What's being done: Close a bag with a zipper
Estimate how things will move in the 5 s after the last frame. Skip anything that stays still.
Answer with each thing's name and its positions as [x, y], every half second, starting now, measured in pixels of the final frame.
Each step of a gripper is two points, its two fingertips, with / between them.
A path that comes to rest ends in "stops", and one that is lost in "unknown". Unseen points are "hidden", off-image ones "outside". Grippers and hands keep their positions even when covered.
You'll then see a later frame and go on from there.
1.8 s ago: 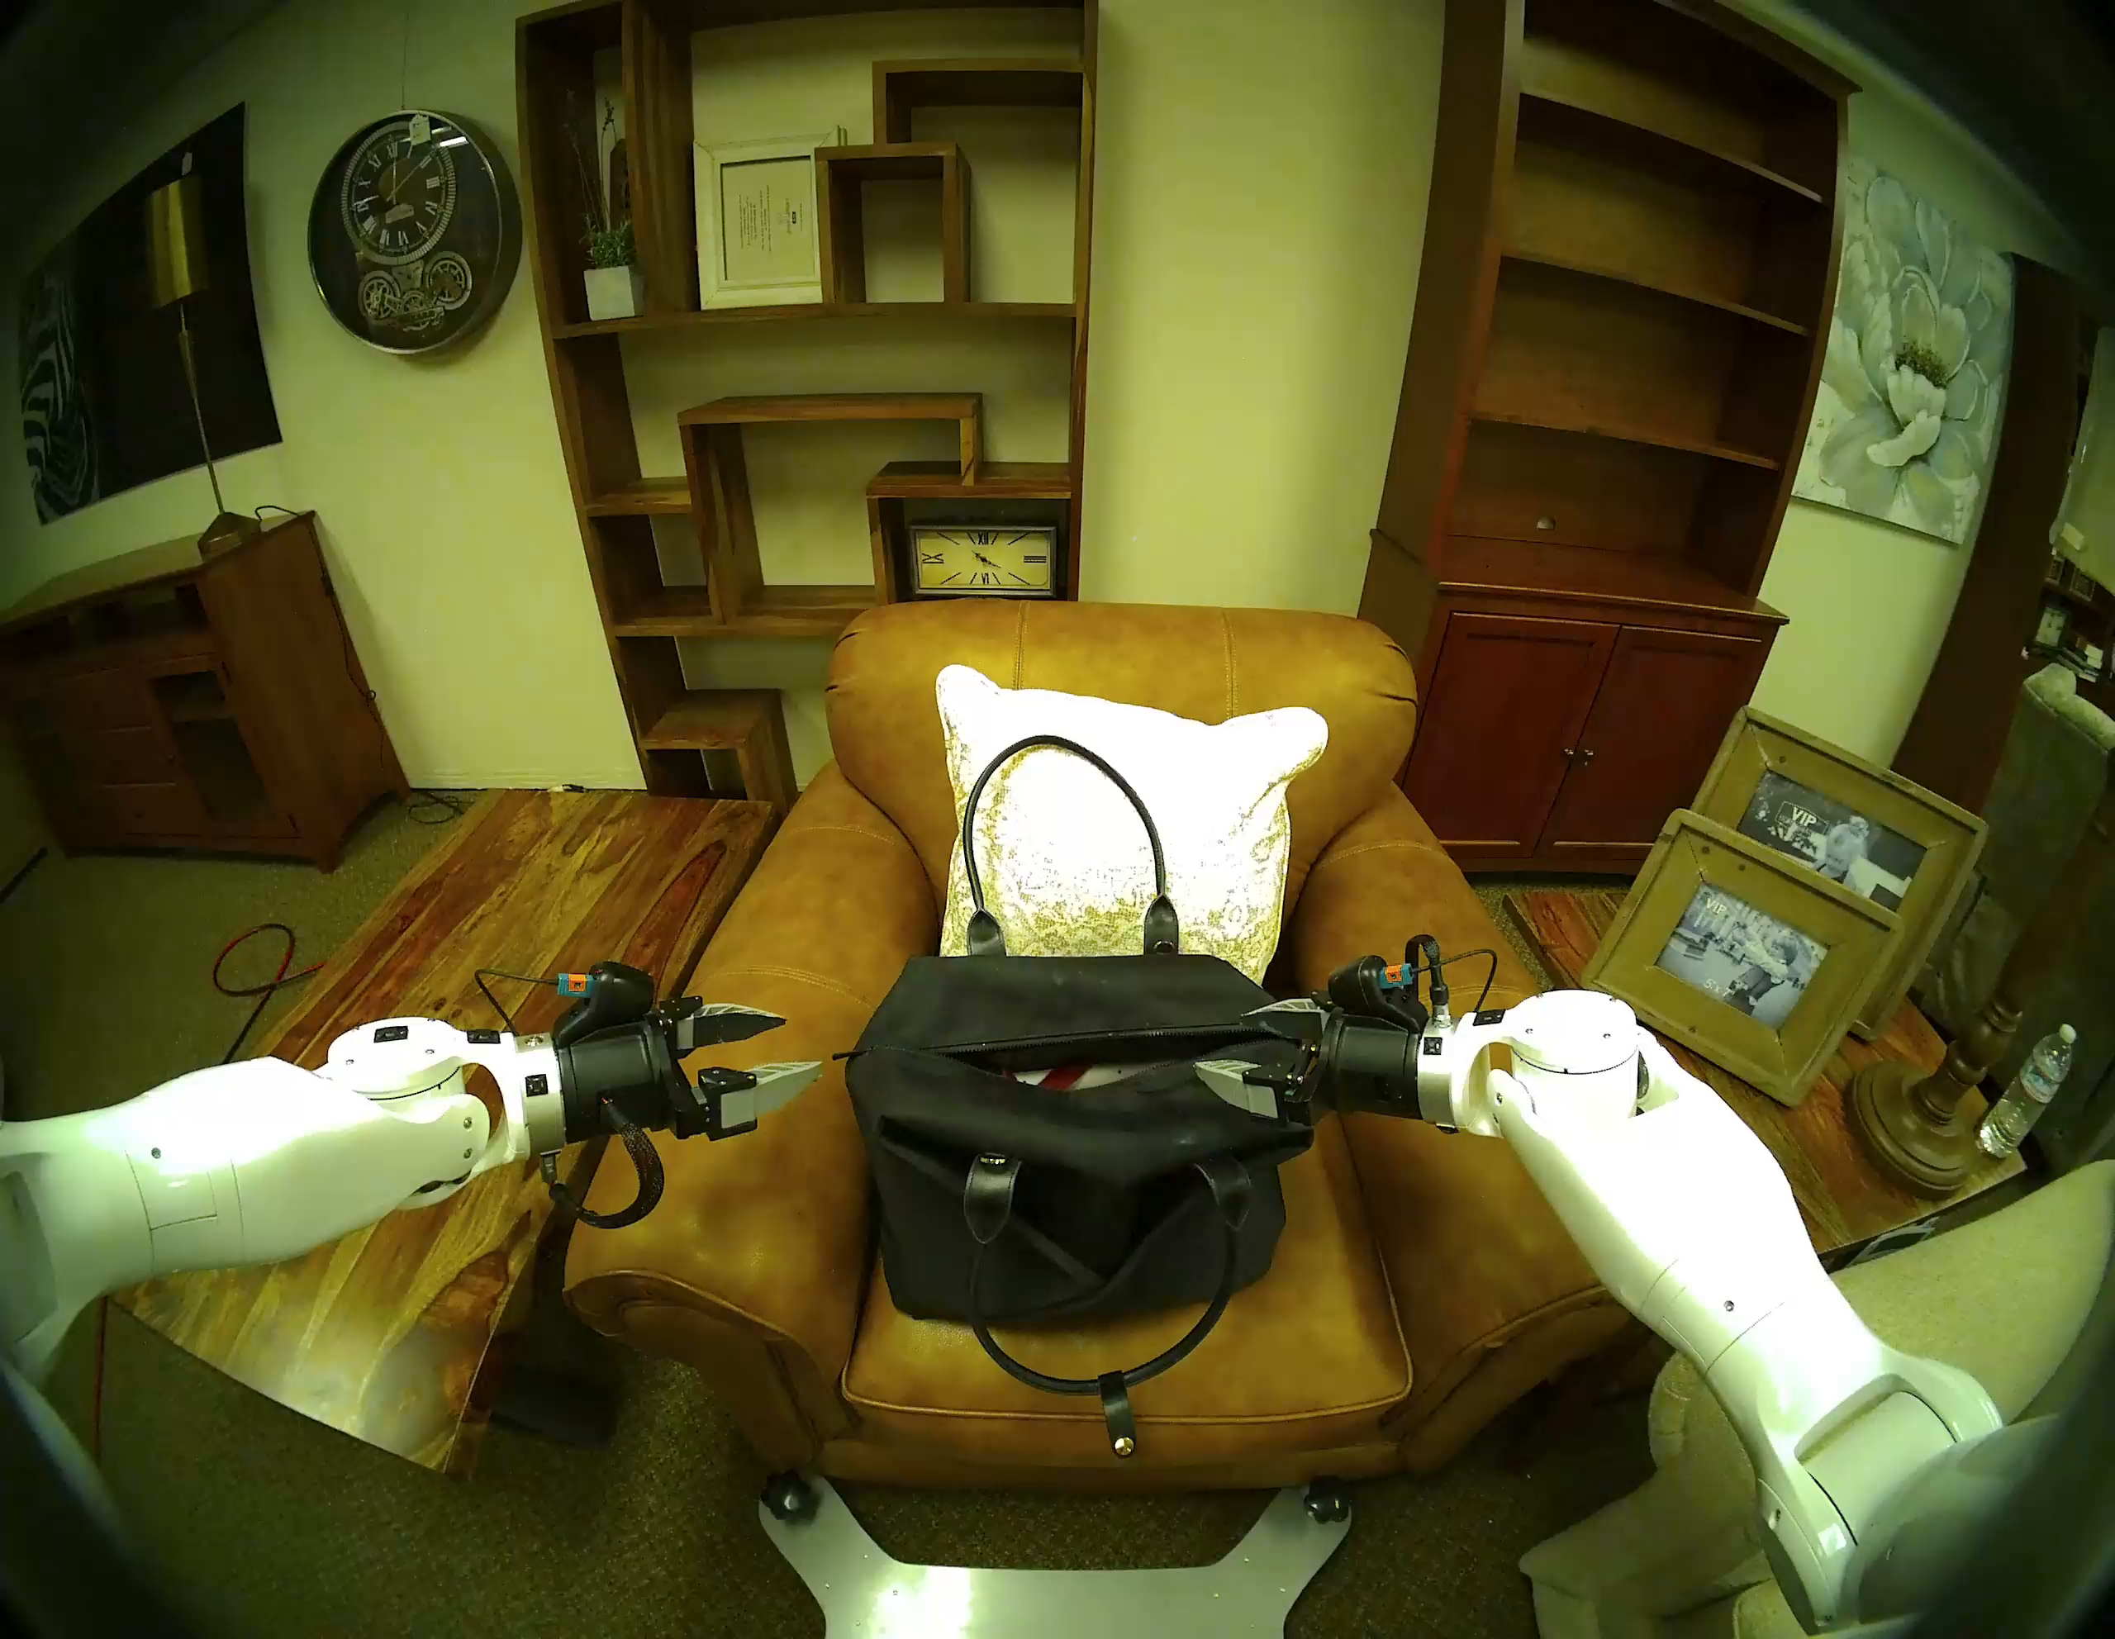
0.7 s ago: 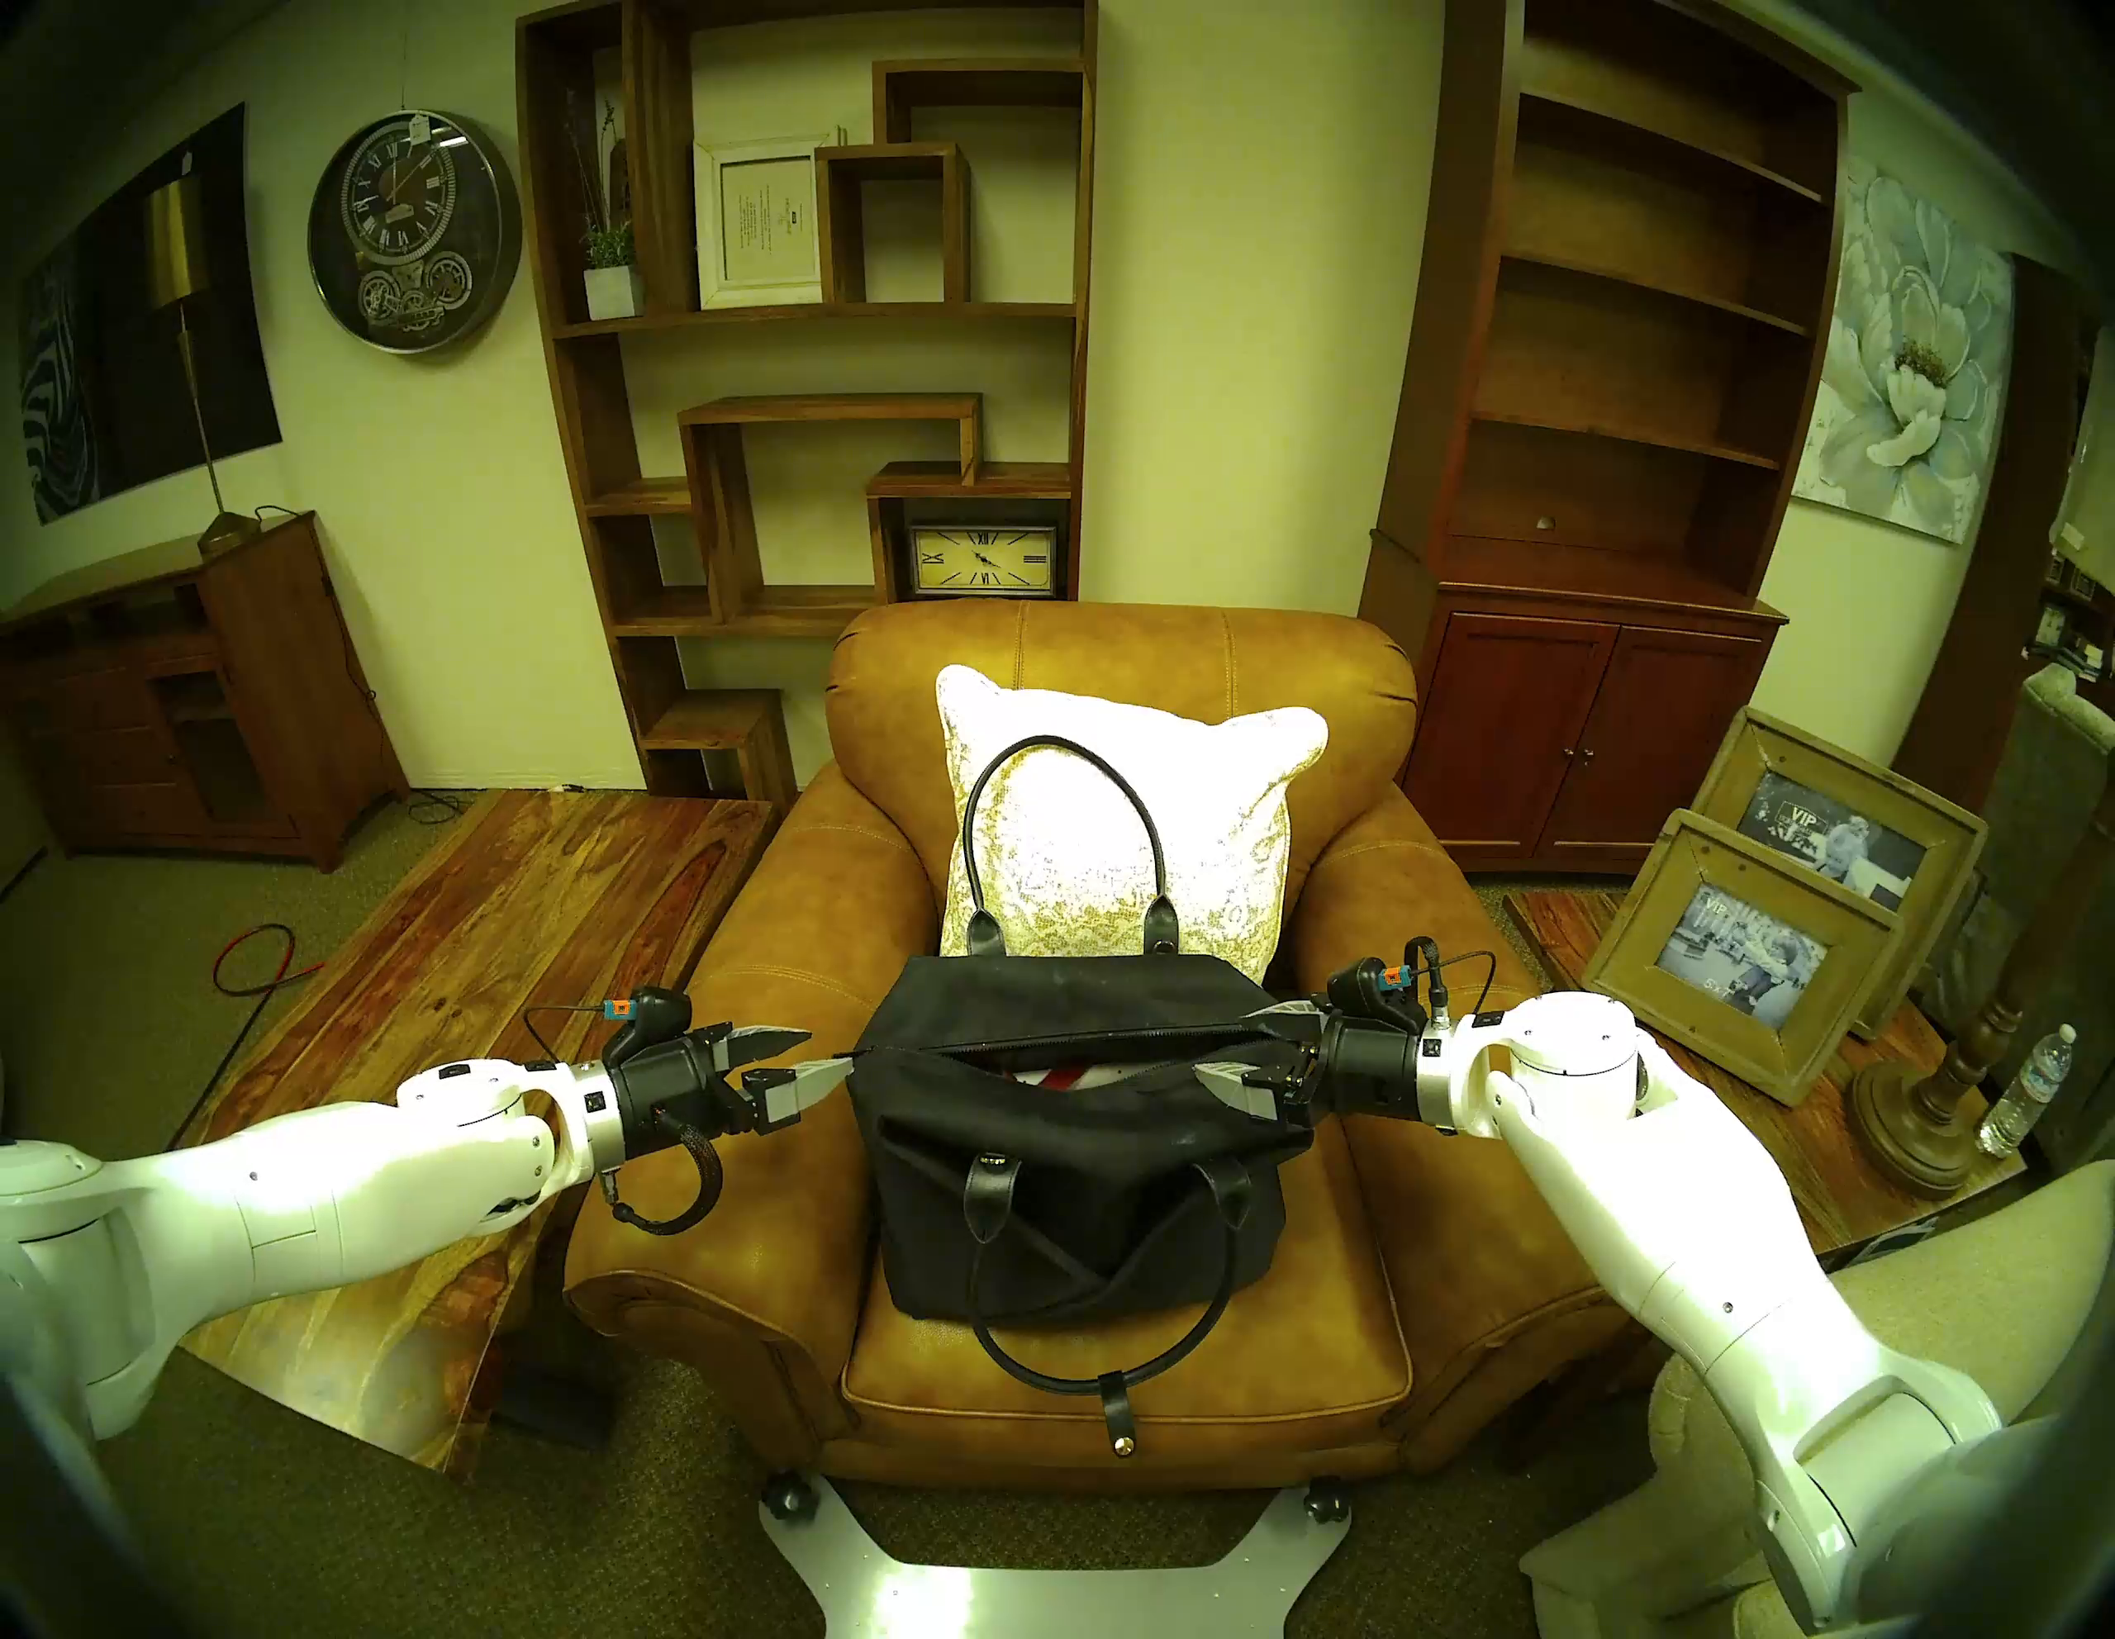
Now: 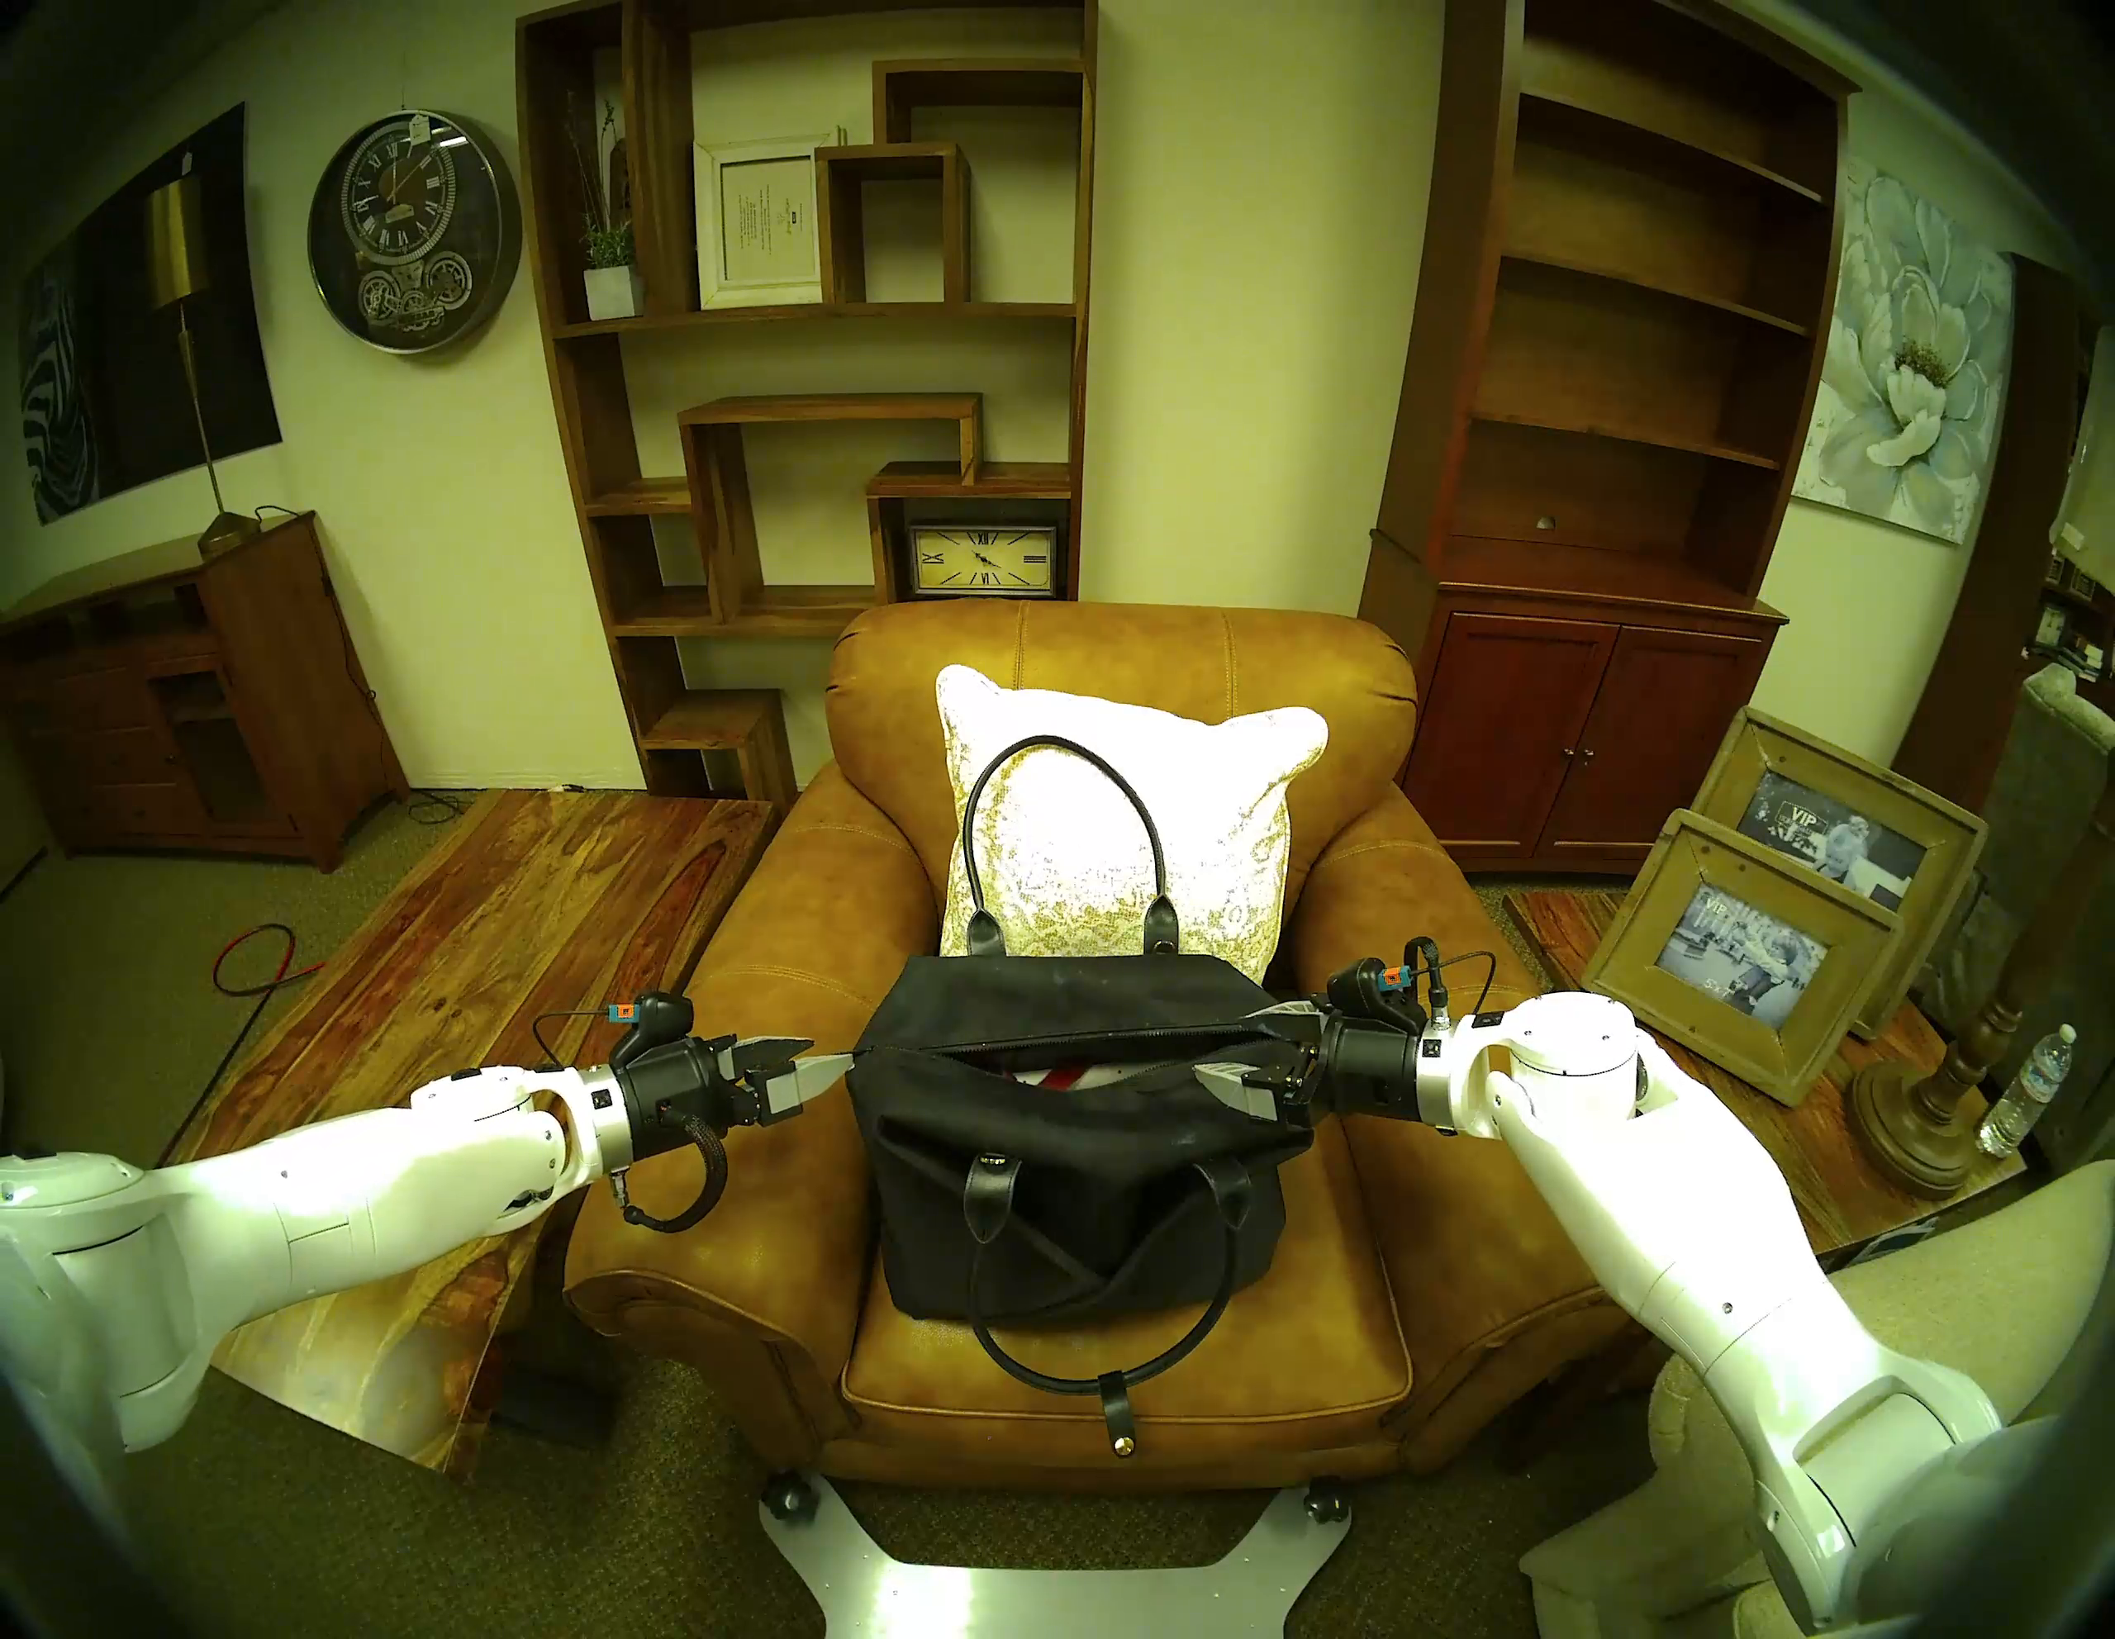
robot's left gripper: [812, 1040]/[851, 1054] [817, 1042]/[854, 1044] [826, 1050]/[861, 1044] [841, 1056]/[875, 1043] [850, 1051]/[879, 1038] [852, 1044]/[867, 1036] [859, 1036]/[868, 1030] [870, 1037]/[871, 1036] [869, 1037]/[870, 1037] [860, 1049]/[865, 1046] [849, 1060]/[863, 1045]

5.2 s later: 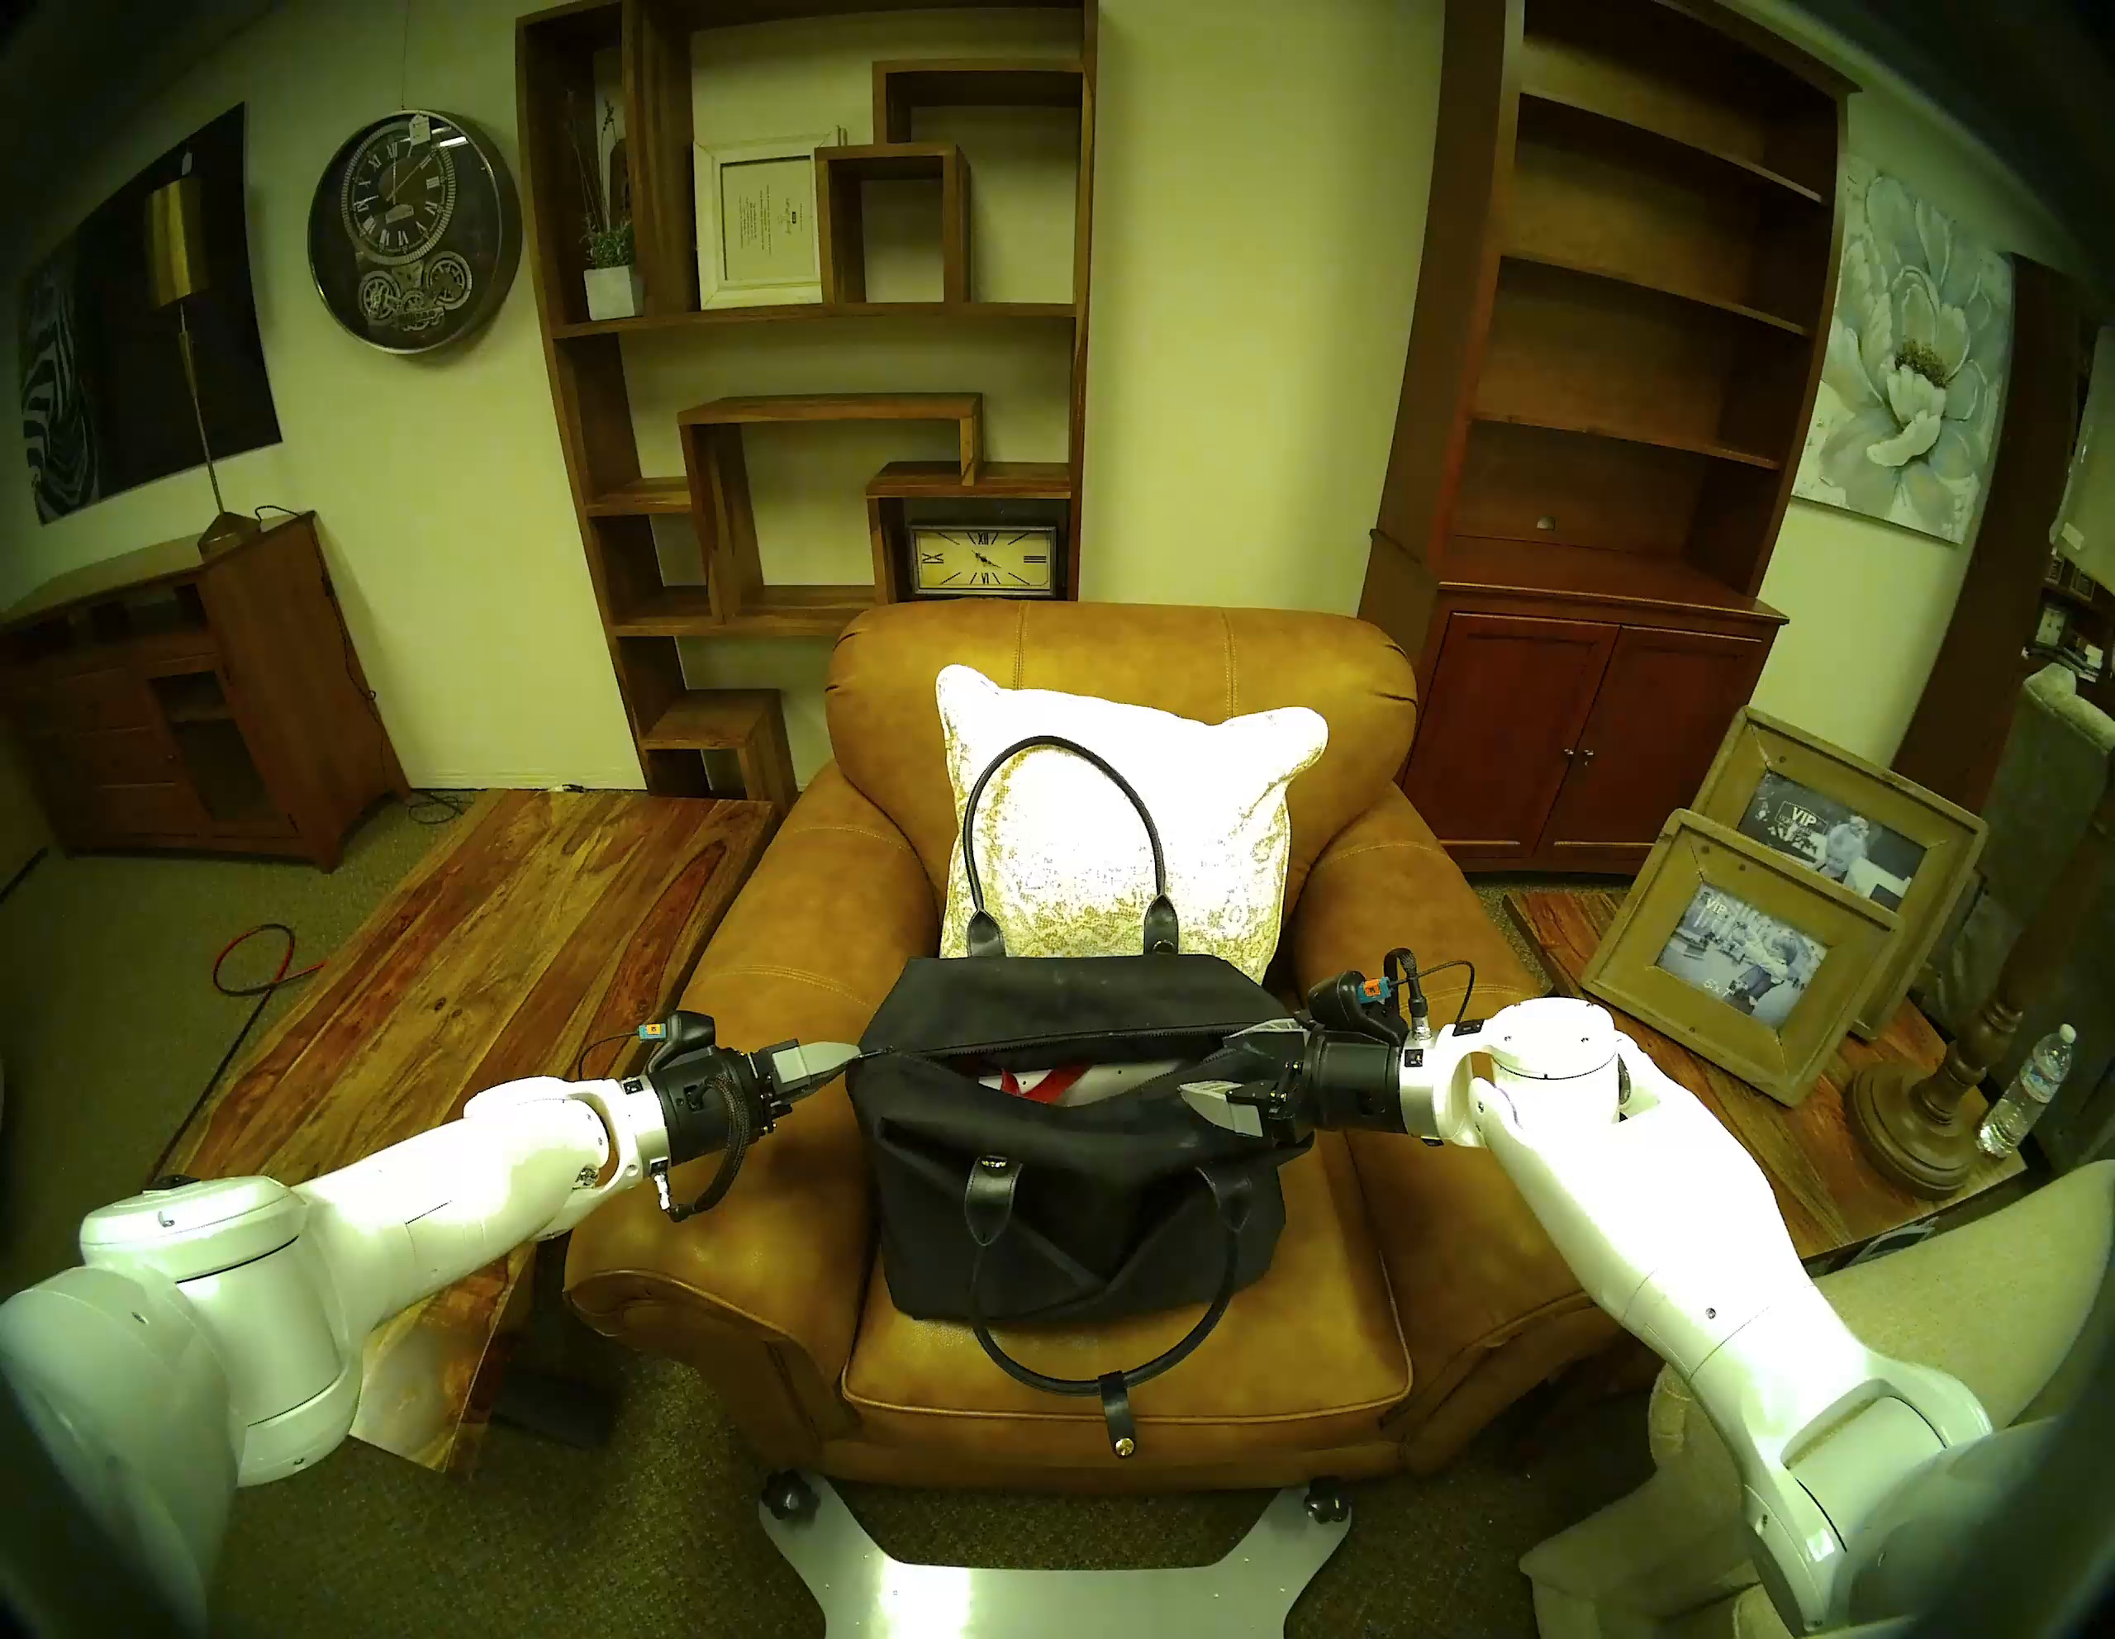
robot's left gripper: [848, 1062]/[861, 1045] [856, 1062]/[864, 1049] [860, 1058]/[869, 1042] [875, 1051]/[878, 1044] [879, 1048]/[880, 1045] [886, 1044]/[888, 1042] [885, 1033]/[886, 1031] [905, 1021]/[906, 1020] [941, 1021]/[942, 1020] [987, 1022]/[988, 1021] [1044, 1020]/[1045, 1019]
robot's right gripper: [1221, 1041]/[1180, 1088] [1222, 1040]/[1180, 1087] [1222, 1040]/[1180, 1086] [1222, 1039]/[1180, 1086] [1221, 1039]/[1180, 1086] [1222, 1039]/[1180, 1086] [1264, 1027]/[1217, 1073] [1280, 1045]/[1232, 1090] [1289, 1049]/[1238, 1094] [1311, 1055]/[1259, 1100] [1323, 1048]/[1270, 1094]

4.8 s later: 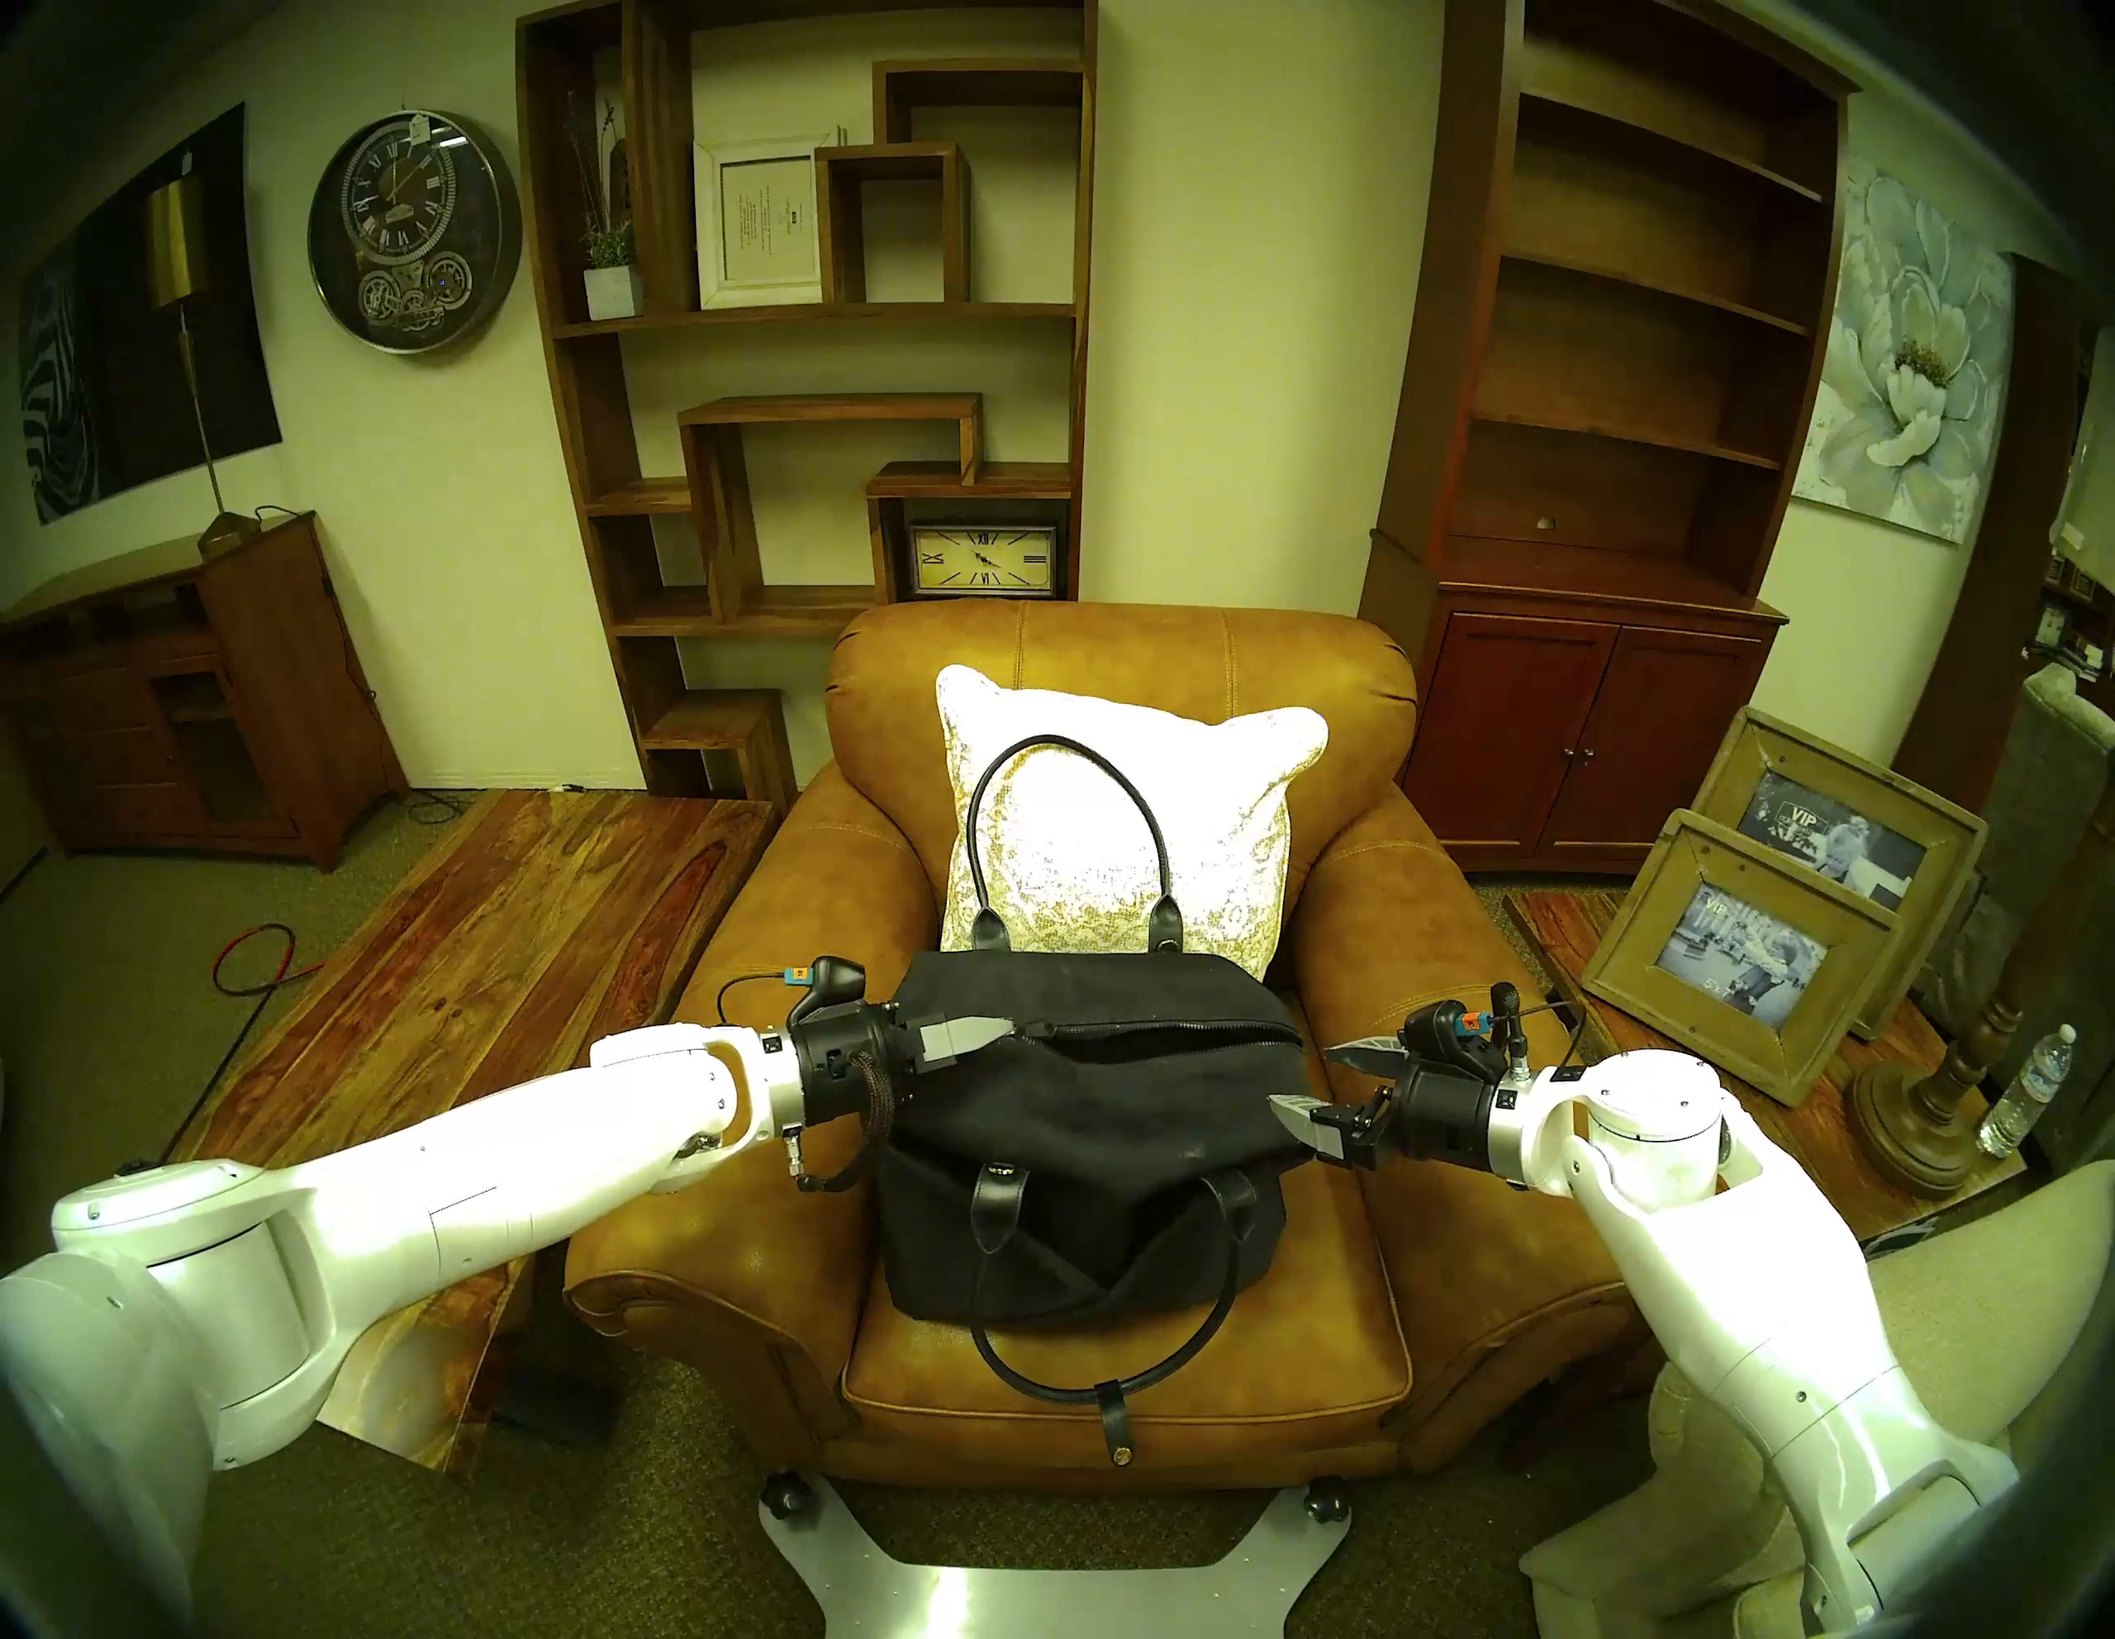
robot's left gripper: [1013, 1022]/[1015, 1022] [1055, 1016]/[1057, 1016] [948, 976]/[953, 975] [852, 979]/[879, 981] [834, 984]/[859, 995] stops
robot's right gripper: [1321, 1052]/[1268, 1097] [1323, 1052]/[1270, 1096] [1321, 1054]/[1267, 1099] [1284, 1059]/[1233, 1103] [1219, 1038]/[1168, 1078] [1159, 1018]/[1111, 1045] [1109, 1051]/[1061, 1076] [1071, 1044]/[1024, 1066] [1047, 1036]/[1002, 1057] [1022, 1039]/[989, 1059] [1008, 1041]/[993, 1052]

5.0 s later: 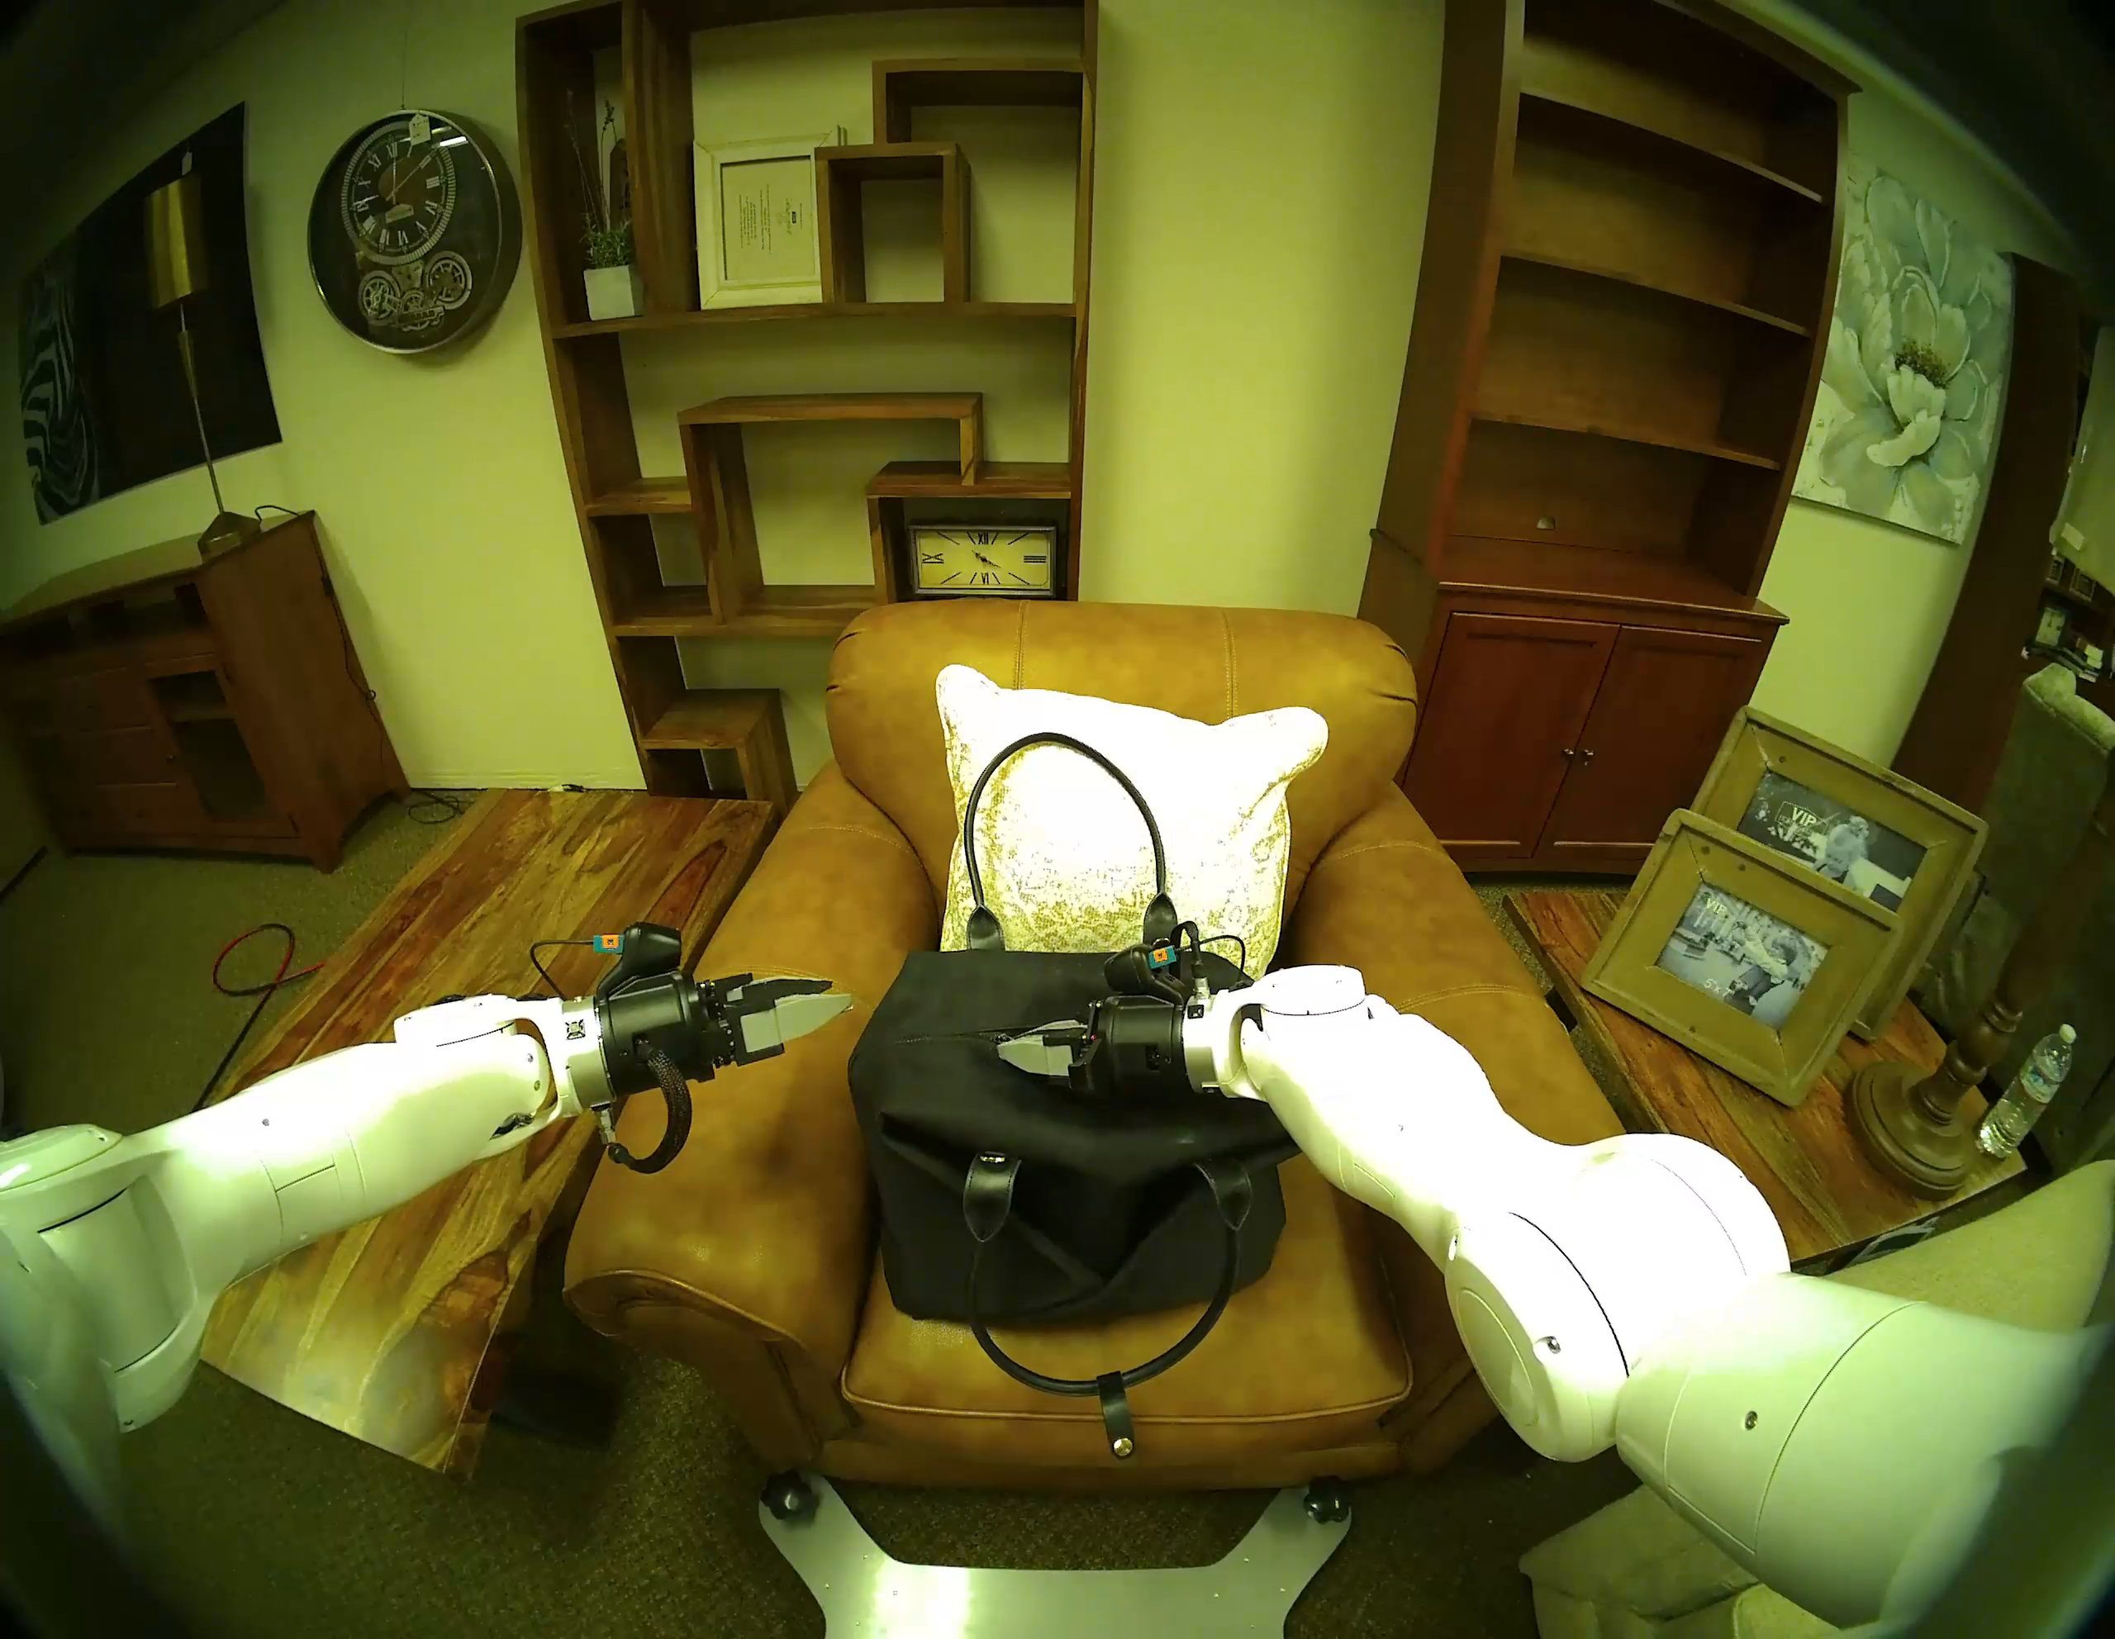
robot's left gripper: [829, 981]/[851, 995] [830, 981]/[851, 995] [831, 981]/[852, 995] [834, 984]/[856, 1000] [857, 1010]/[885, 1043] stops
robot's right gripper: [1008, 1041]/[993, 1052] [1010, 1043]/[1006, 1046] [1038, 1055]/[1037, 1056] [1071, 1051]/[1070, 1052] [1091, 1053]/[1090, 1055] [1133, 1060]/[1131, 1061] [1175, 1058]/[1173, 1060] [1243, 1049]/[1241, 1050] [1282, 1051]/[1280, 1052] [1309, 1055]/[1307, 1056] [1317, 1069]/[1315, 1070]

